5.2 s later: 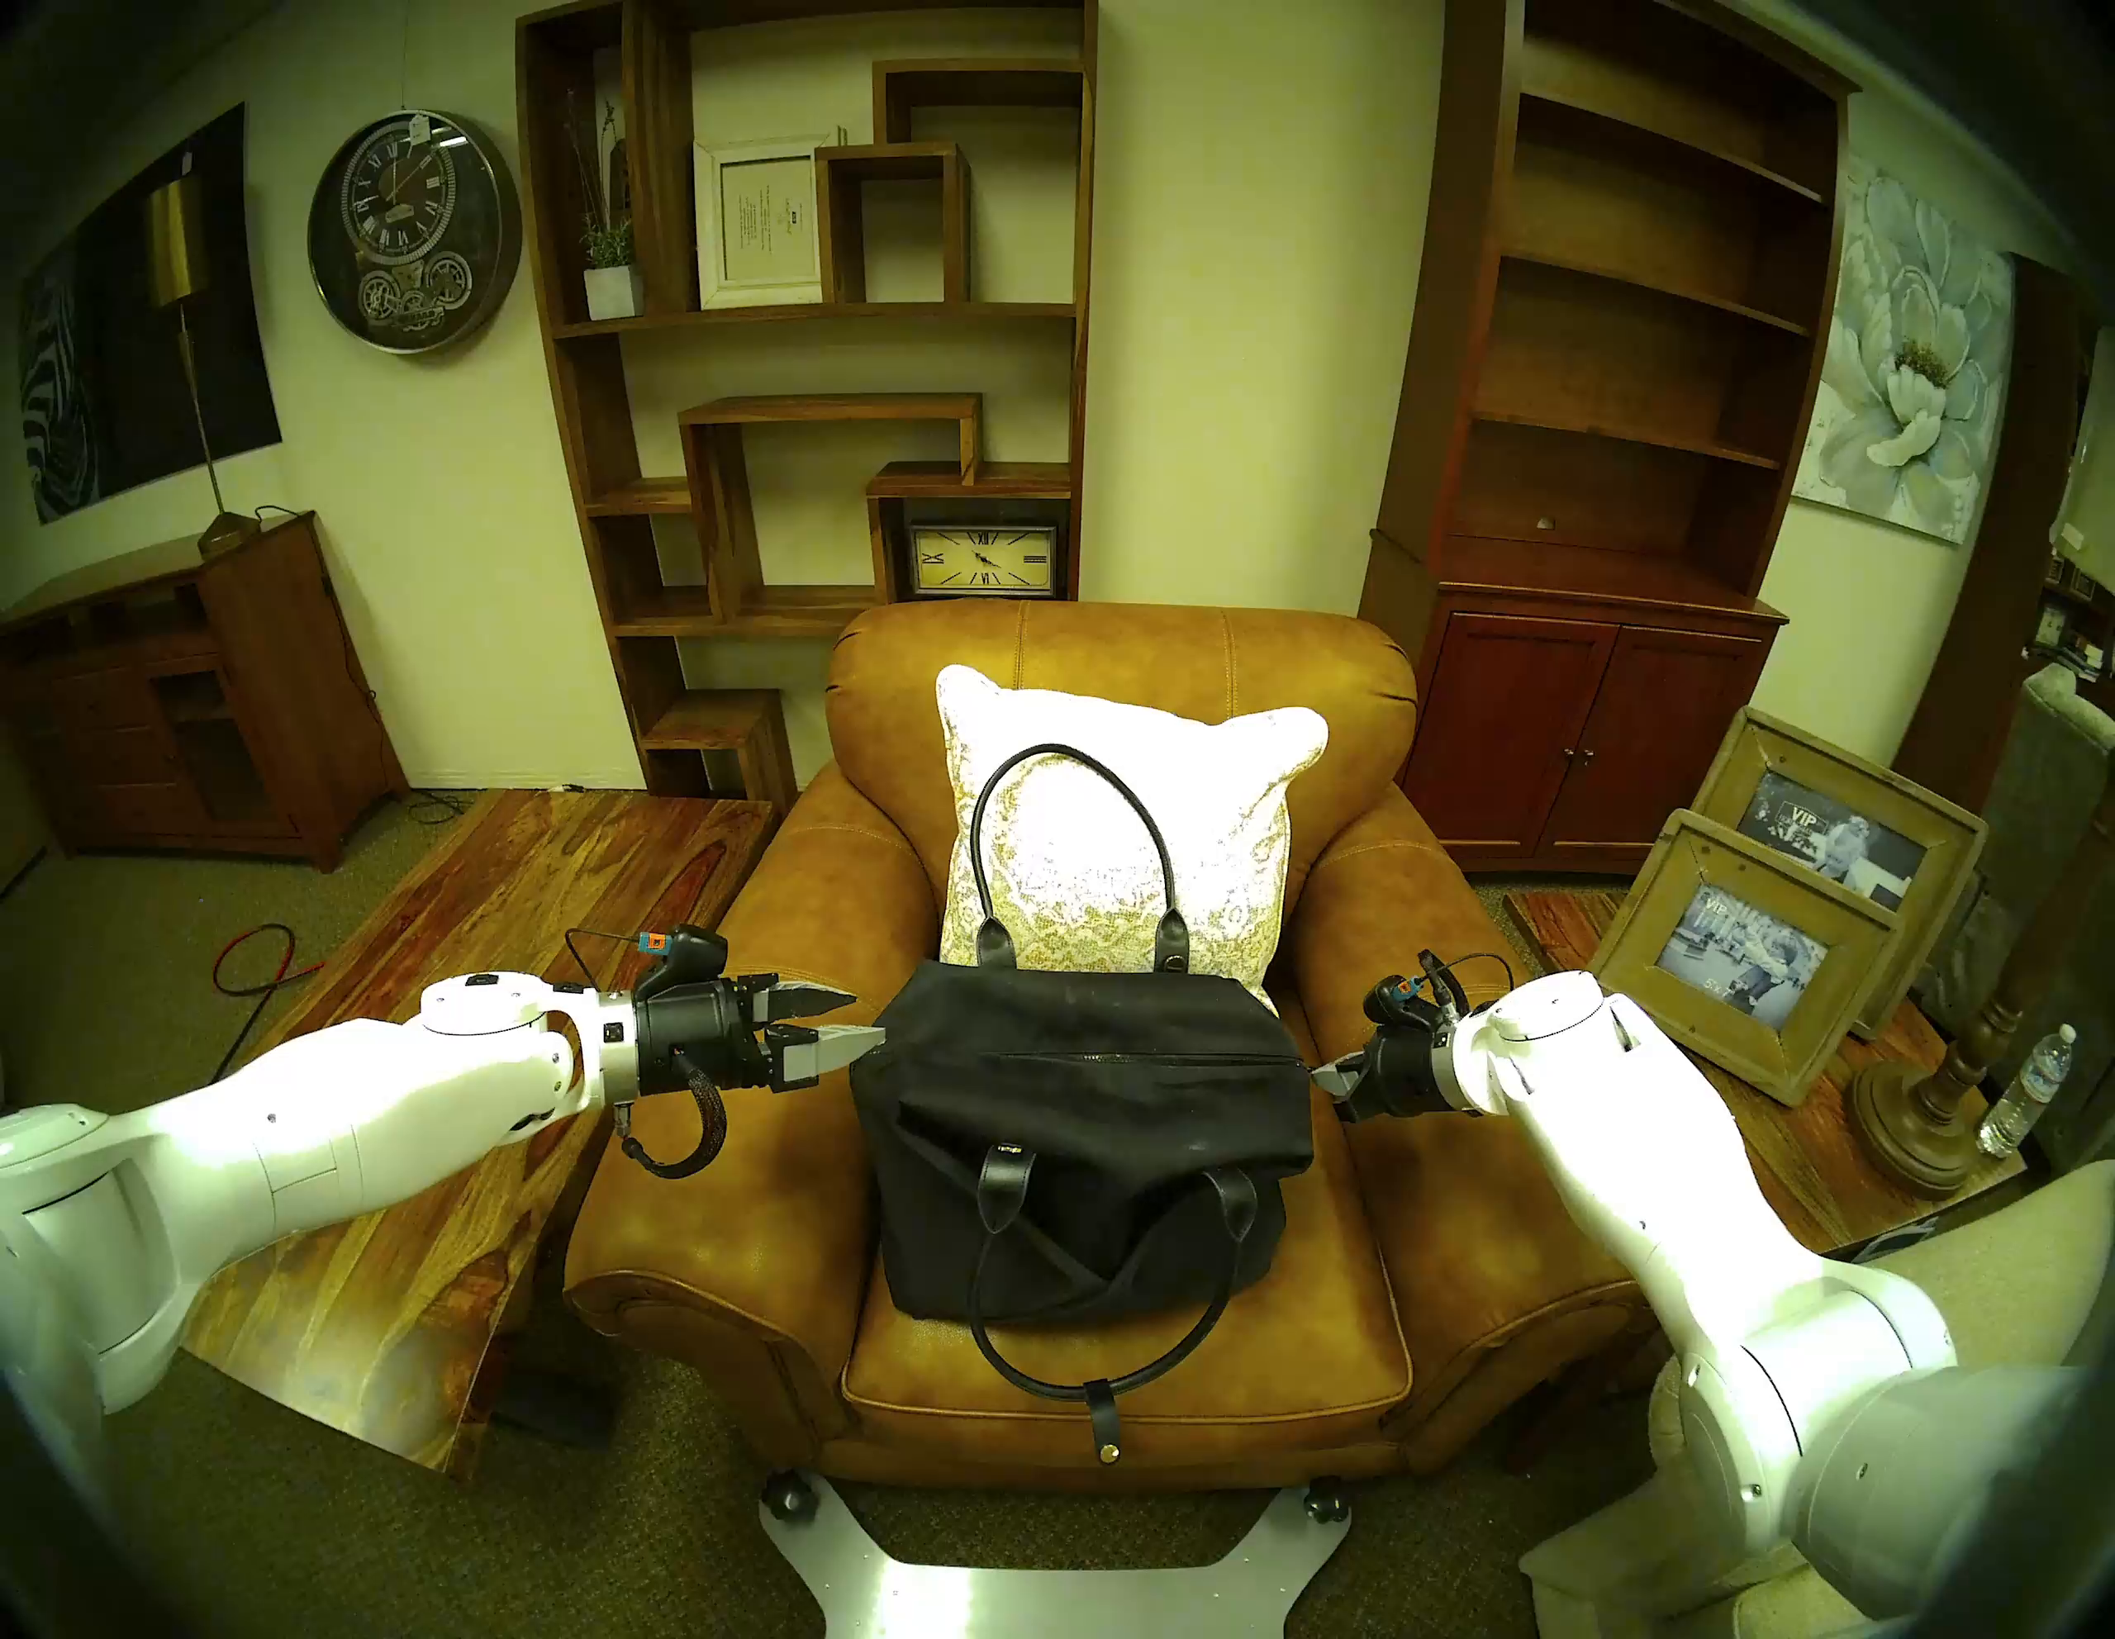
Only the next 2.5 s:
robot's right gripper: [1313, 1074]/[1312, 1075] [1305, 1082]/[1303, 1083] [1337, 1060]/[1296, 1098] [1328, 960]/[1284, 1007] [1246, 945]/[1213, 1008] [1243, 973]/[1208, 1043]

